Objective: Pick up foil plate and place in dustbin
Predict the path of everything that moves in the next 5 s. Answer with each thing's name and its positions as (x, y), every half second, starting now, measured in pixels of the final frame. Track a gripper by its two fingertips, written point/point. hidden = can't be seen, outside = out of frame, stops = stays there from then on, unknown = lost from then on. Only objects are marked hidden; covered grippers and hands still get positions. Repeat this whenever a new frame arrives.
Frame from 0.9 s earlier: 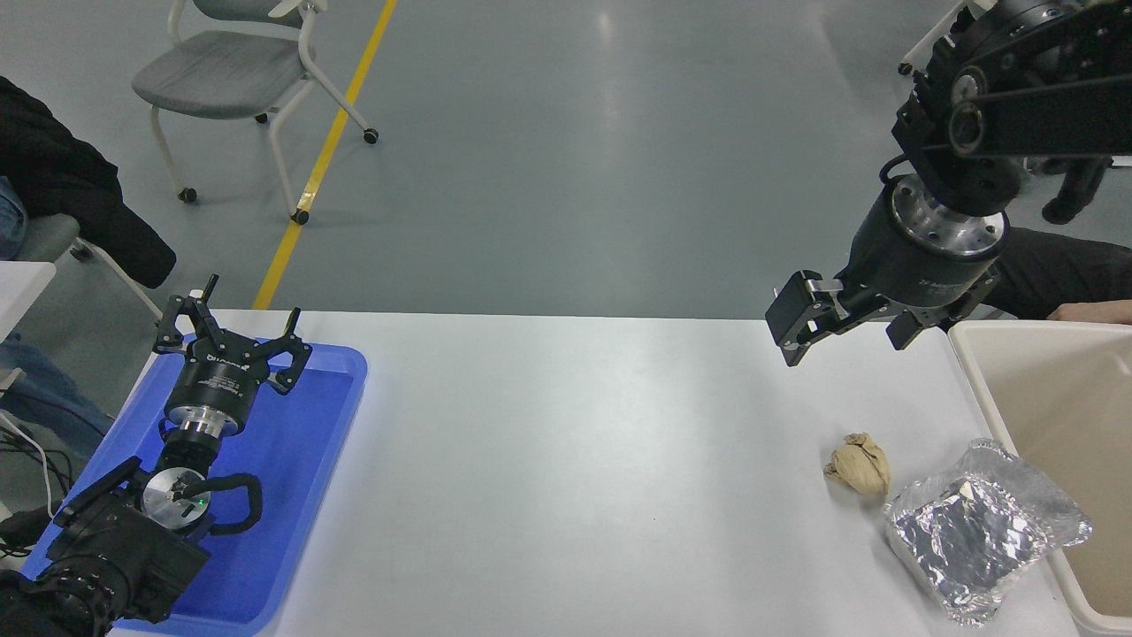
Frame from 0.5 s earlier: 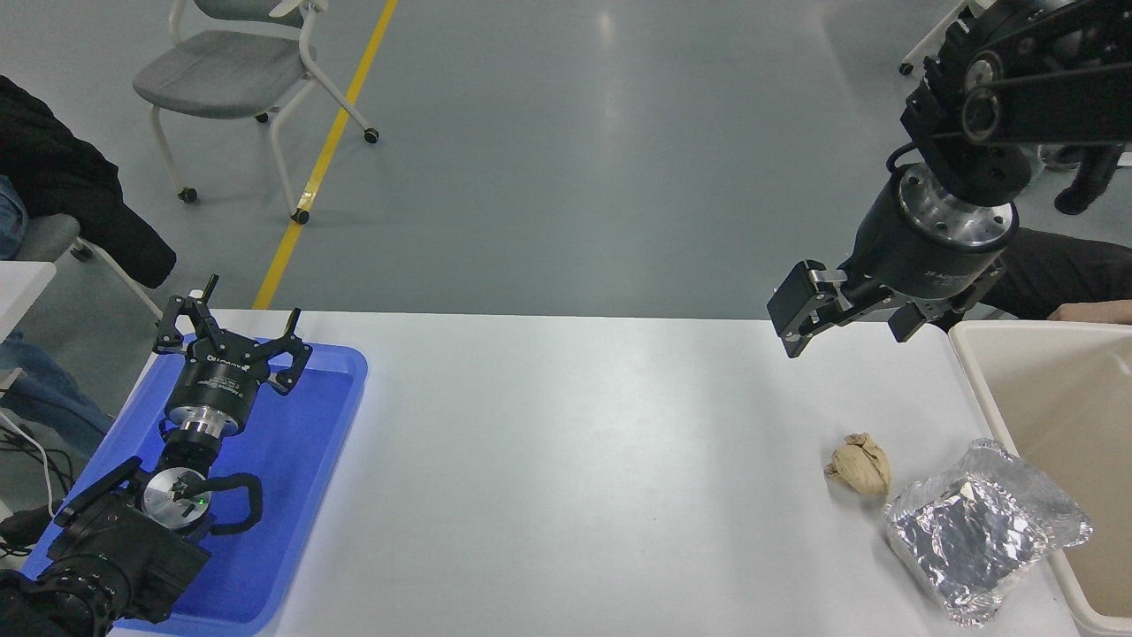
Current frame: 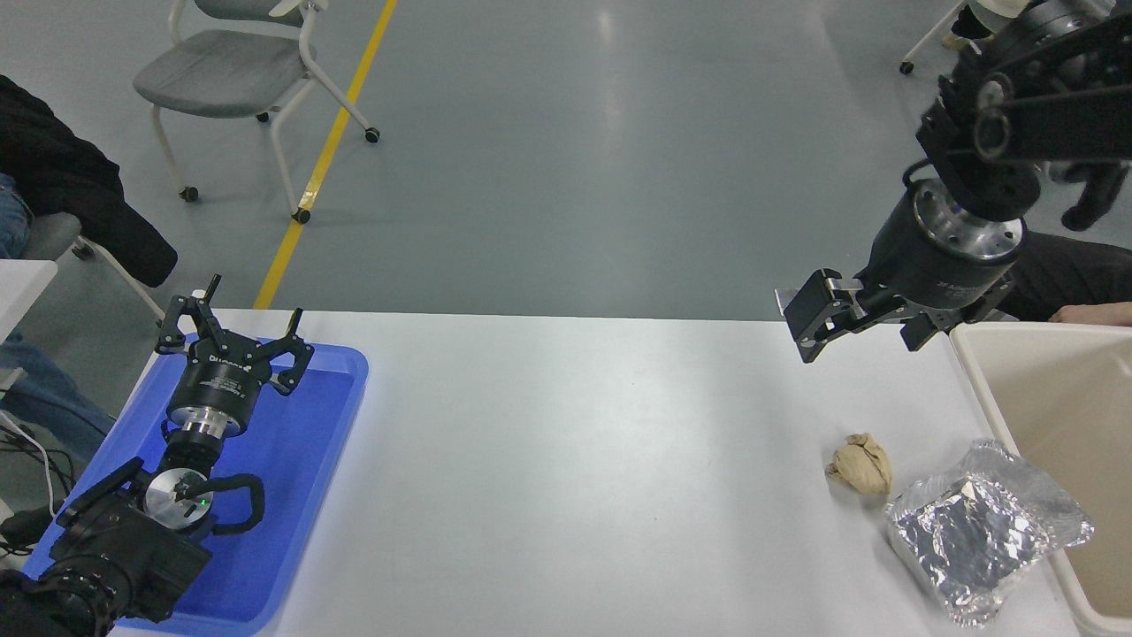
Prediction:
crumpled foil plate: (982, 529) (982, 529) (982, 529) (982, 529) (982, 529) (985, 531) (990, 539) (1047, 447) (1056, 359) (1058, 324) (1103, 333)
robot's right gripper: (823, 354)/(919, 343) (992, 408)/(1094, 408) (1079, 521)/outside (1034, 543)/(1129, 579) (1026, 563)/(1076, 587) (1035, 568)/(1035, 568) (1037, 549)/(1037, 549) (1109, 441)/(1109, 441) (1126, 328)/(1126, 328) outside outside

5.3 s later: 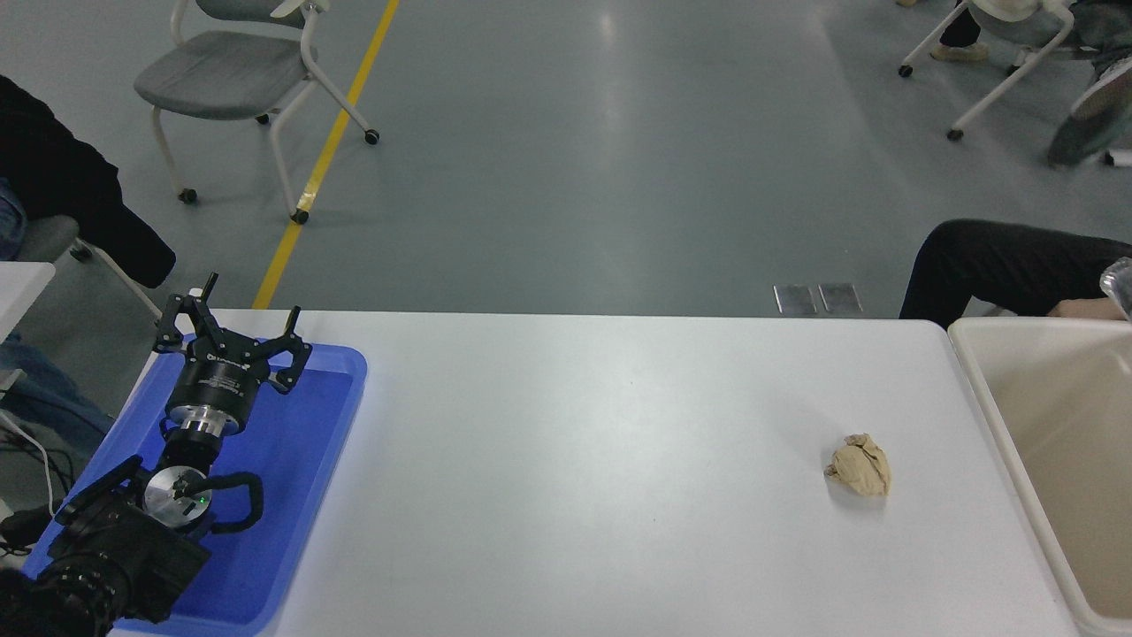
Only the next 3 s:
crumpled foil plate: (1130, 340) (1125, 434) hidden hidden hidden hidden hidden
robot's right gripper: outside outside outside (1107, 420)/outside (988, 380)/(1075, 386) (882, 368)/(970, 369) (817, 372)/(908, 360)

